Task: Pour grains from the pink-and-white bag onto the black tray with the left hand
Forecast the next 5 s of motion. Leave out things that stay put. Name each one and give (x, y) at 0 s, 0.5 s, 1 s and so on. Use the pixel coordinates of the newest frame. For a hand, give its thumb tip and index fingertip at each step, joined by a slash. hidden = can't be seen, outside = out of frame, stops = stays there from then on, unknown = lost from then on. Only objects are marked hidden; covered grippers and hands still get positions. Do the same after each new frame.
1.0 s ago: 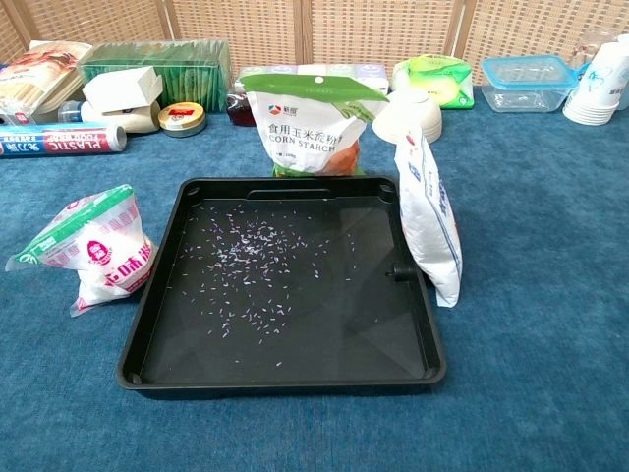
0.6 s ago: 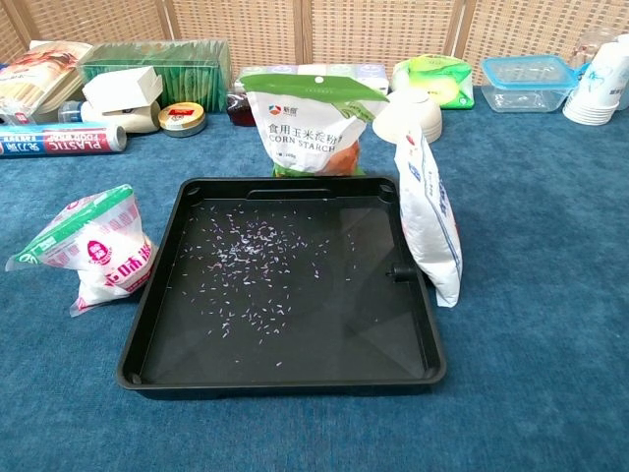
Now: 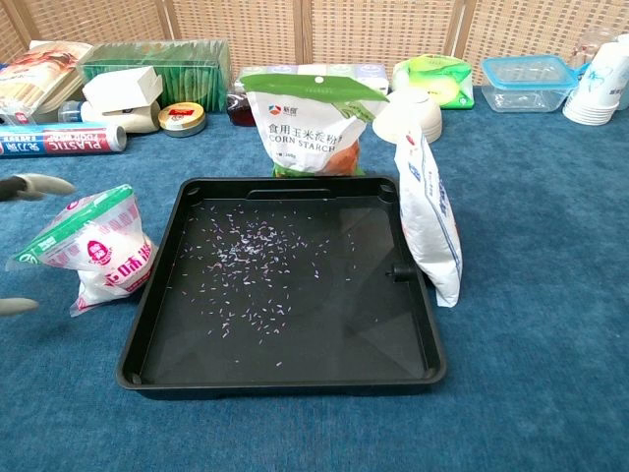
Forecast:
pink-and-white bag: (98, 249) (99, 249) (105, 246) (93, 212) (75, 179) (121, 159) (176, 158) (169, 172) (137, 188) (106, 225) (99, 267)
left robot hand: (37, 305)/(75, 189) (93, 305)/(113, 194) (114, 295)/(121, 210) (98, 261)/(104, 178) (61, 218)/(95, 142) (93, 169)/(144, 130) (141, 151)/(189, 127) (133, 171)/(173, 135) (101, 205)/(128, 148) (77, 256)/(107, 174) (55, 279)/(104, 170)

